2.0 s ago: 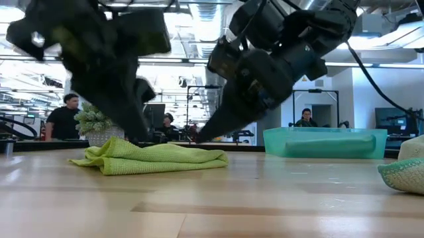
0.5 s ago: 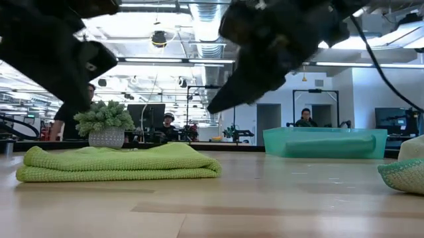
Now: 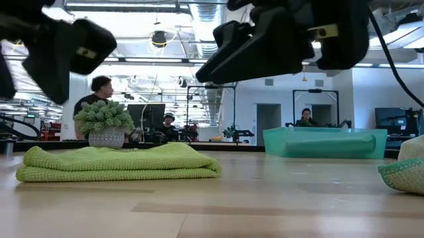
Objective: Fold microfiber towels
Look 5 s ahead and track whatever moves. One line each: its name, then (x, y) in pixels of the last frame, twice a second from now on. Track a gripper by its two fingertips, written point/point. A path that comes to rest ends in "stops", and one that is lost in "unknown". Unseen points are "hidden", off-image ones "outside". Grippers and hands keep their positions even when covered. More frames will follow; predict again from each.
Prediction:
lime green microfiber towel: (119, 163) (119, 163) (123, 163) (127, 163) (132, 163) (135, 162) (136, 162) (154, 123) (163, 125) (166, 146) (168, 165)
robot's left gripper: (60, 100)/(10, 94) (65, 162)/(2, 174) (60, 179)/(16, 192) (58, 181)/(45, 186) (55, 183)/(51, 184) (58, 181)/(56, 182) (58, 181)/(56, 182) (101, 93)/(101, 93) (118, 80)/(118, 80) (102, 169)/(102, 169) (96, 173)/(96, 173)
robot's right gripper: (215, 79)/(199, 78) (217, 80)/(198, 79) (219, 136)/(197, 124) (218, 166)/(195, 150) (222, 175)/(204, 163) (220, 176)/(218, 175) (225, 178)/(224, 178) (230, 98)/(230, 98) (255, 115)/(255, 115) (269, 179)/(265, 178) (285, 147)/(255, 138)

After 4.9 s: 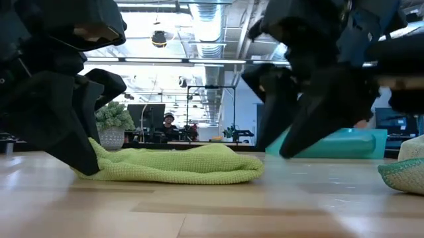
lime green microfiber towel: (168, 165) (166, 165) (162, 165) (165, 159) (196, 132) (289, 93) (300, 86) (302, 119) (309, 128) (314, 134) (316, 137)
robot's left gripper: (96, 173)/(96, 173) (93, 175)/(93, 175) (89, 176)/(89, 176) (88, 177)/(87, 177) (167, 93)/(167, 93) (276, 43)/(276, 43) (289, 58)/(289, 58) (284, 109)/(284, 109) (288, 121)/(288, 121) (288, 122)/(288, 122) (285, 119)/(286, 122)
robot's right gripper: (286, 157)/(260, 148) (276, 176)/(238, 154) (253, 179)/(229, 163) (239, 178)/(236, 175) (274, 111)/(273, 111) (315, 51)/(315, 51) (326, 62)/(326, 61) (325, 97)/(325, 97) (335, 122)/(334, 121) (339, 128)/(338, 127) (350, 130)/(343, 126)

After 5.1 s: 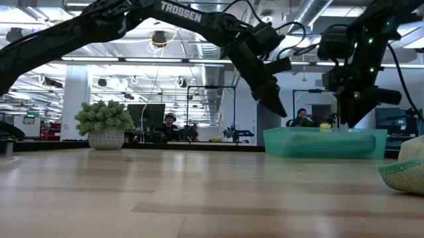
pale green towel with teal trim: (411, 167) (411, 167) (411, 167) (411, 167) (411, 167) (411, 167) (411, 166) (409, 160) (398, 156) (346, 156) (310, 156)
robot's left gripper: (283, 114)/(284, 116) (244, 75)/(246, 76) (214, 64)/(214, 64) (206, 32)/(206, 32) (220, 14)/(220, 14) (331, 26)/(331, 24) outside outside (376, 136)/(376, 136) (226, 120)/(226, 120) (160, 140)/(160, 140)
robot's right gripper: (351, 127)/(343, 123) (336, 123)/(336, 123) (342, 143)/(342, 142) (334, 109)/(334, 109) (388, 86)/(387, 86) outside outside outside outside outside/(422, 35) outside/(407, 27)

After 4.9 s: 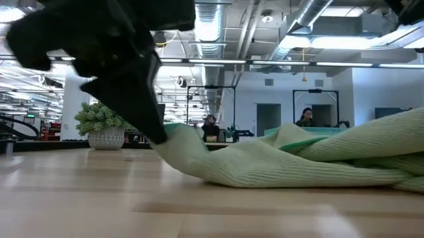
pale green towel with teal trim: (311, 156) (305, 157) (305, 157) (305, 157) (297, 148) (276, 118) (253, 121) (230, 123) (212, 130) (212, 149) (209, 159)
robot's left gripper: (165, 141)/(165, 141) (154, 134)/(154, 134) (158, 132)/(158, 132) (159, 131)/(159, 131) (131, 116)/(131, 116) outside outside outside outside (20, 81)/(20, 81) (49, 108)/(49, 108)
robot's right gripper: (422, 12)/(410, 17) (417, 113)/(377, 103) (342, 146)/(334, 142) (340, 168)/(334, 166) (364, 155)/(363, 155) (350, 30)/(349, 31) outside outside outside (373, 98)/(373, 97) (332, 127)/(331, 127)

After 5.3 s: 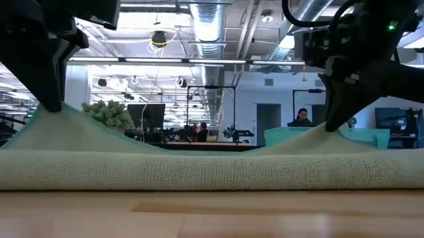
pale green towel with teal trim: (209, 162) (211, 167) (212, 169) (200, 176) (178, 181) (169, 181) (199, 184) (218, 185) (246, 182) (298, 171) (298, 171)
robot's left gripper: (56, 110)/(54, 110) (86, 89)/(81, 93) (118, 137)/(117, 138) (94, 168)/(94, 168) (91, 108)/(91, 108) (66, 175)/(66, 175) outside (74, 140)/(74, 140) (107, 209)/(107, 209) (183, 103)/(183, 103) (281, 92)/(281, 92)
robot's right gripper: (330, 130)/(328, 128) (316, 114)/(311, 105) (349, 114)/(335, 106) (348, 164)/(348, 163) (297, 132)/(297, 132) (311, 121)/(311, 121) (284, 164)/(284, 164) (254, 87)/(254, 87) (277, 151)/(277, 151) (264, 137)/(264, 137) (337, 104)/(336, 104)

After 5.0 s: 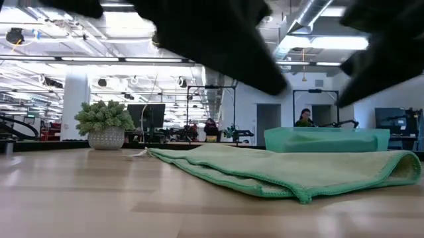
pale green towel with teal trim: (298, 171) (298, 171) (298, 171) (297, 168) (295, 167) (292, 171) (287, 174) (282, 174) (279, 175) stops
robot's left gripper: (281, 92)/(281, 92) (306, 165)/(298, 177) (285, 171)/(274, 184) (276, 178)/(275, 179) (250, 139)/(250, 139) (230, 155)/(230, 155) (209, 137)/(209, 137) (184, 153)/(179, 153) (203, 137)/(173, 135) (222, 154)/(219, 155) (220, 148)/(219, 148)
robot's right gripper: (337, 104)/(336, 104) (371, 116)/(369, 117) (371, 117)/(370, 117) (371, 117)/(370, 117) (374, 116)/(372, 117) (382, 89)/(380, 90) (390, 163)/(389, 163) (399, 175)/(398, 175) (399, 175)/(398, 175) (393, 129)/(392, 129) (376, 190)/(376, 190)

